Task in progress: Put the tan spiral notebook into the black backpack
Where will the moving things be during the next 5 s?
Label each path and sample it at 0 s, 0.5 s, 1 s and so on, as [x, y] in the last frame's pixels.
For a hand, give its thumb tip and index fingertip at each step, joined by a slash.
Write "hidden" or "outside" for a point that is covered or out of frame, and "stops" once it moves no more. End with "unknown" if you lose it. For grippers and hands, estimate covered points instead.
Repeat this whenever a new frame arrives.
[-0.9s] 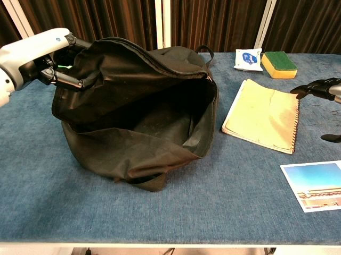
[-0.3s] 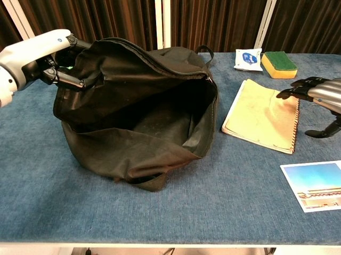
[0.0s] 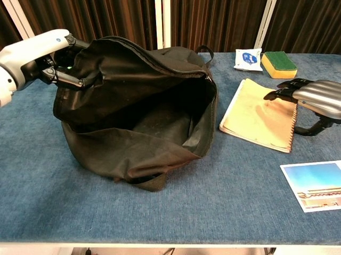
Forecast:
tan spiral notebook: [261, 115] [241, 99] [225, 87] [221, 85] [228, 87] [265, 83] [243, 45] [172, 31] [125, 66] [130, 89] [129, 81]
black backpack: [139, 110] [137, 109] [134, 107] [132, 106] [130, 104] [128, 99] [127, 94] [128, 91] [128, 90] stops
left hand: [99, 74]/[104, 52] [94, 73]/[99, 49] [87, 65]/[91, 42] [84, 62]/[87, 39] [80, 58]/[83, 36] [80, 41]/[82, 16] [90, 15]/[90, 3] outside outside outside outside
right hand: [292, 129]/[264, 98] [263, 108]/[242, 88] [242, 91]/[222, 74] [233, 91]/[225, 82] [240, 96]/[236, 88] [290, 77]/[287, 62] [290, 31]/[290, 19] [221, 18]/[235, 5] [162, 57]/[175, 39] [155, 80]/[158, 64] [148, 71]/[148, 57]

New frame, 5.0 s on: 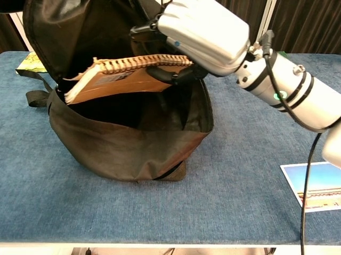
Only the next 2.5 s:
tan spiral notebook: [128, 80] [125, 85] [135, 95] [138, 103] stops
black backpack: [126, 88] [125, 88] [126, 87] [127, 91] [132, 102] [136, 112]
left hand: outside outside outside outside [86, 34]/[100, 17] [120, 95]/[144, 54]
right hand: [147, 70]/[147, 56] [139, 74]/[134, 61] [150, 98]/[143, 89] [172, 115]/[135, 55] [290, 96]/[269, 28] outside

